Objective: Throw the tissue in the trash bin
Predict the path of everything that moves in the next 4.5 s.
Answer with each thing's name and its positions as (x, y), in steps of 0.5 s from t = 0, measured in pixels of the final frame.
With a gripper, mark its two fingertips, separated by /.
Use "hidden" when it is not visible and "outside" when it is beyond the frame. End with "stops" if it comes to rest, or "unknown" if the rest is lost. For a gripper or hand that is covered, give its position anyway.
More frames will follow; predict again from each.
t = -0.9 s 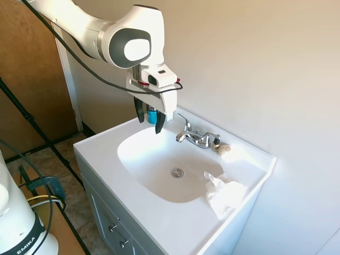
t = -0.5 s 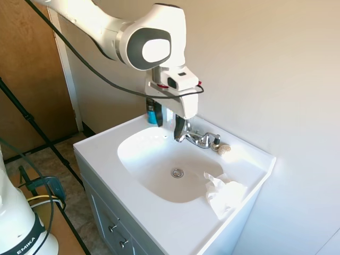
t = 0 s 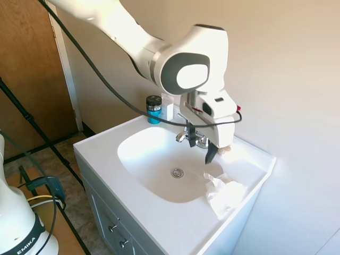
crumpled white tissue: (224, 195) (224, 195) (224, 196) (222, 195) (220, 191) (222, 186) (215, 168) (162, 117) (129, 100) (113, 112)
robot gripper with black fingers: (192, 147)/(207, 164) (211, 167)/(223, 186) (216, 177)/(227, 197) (218, 181)/(227, 198) (219, 179)/(224, 192) (222, 175)/(224, 181) (218, 155)/(220, 158) (164, 107)/(166, 110) (130, 92)/(132, 94) (115, 105)/(116, 108)

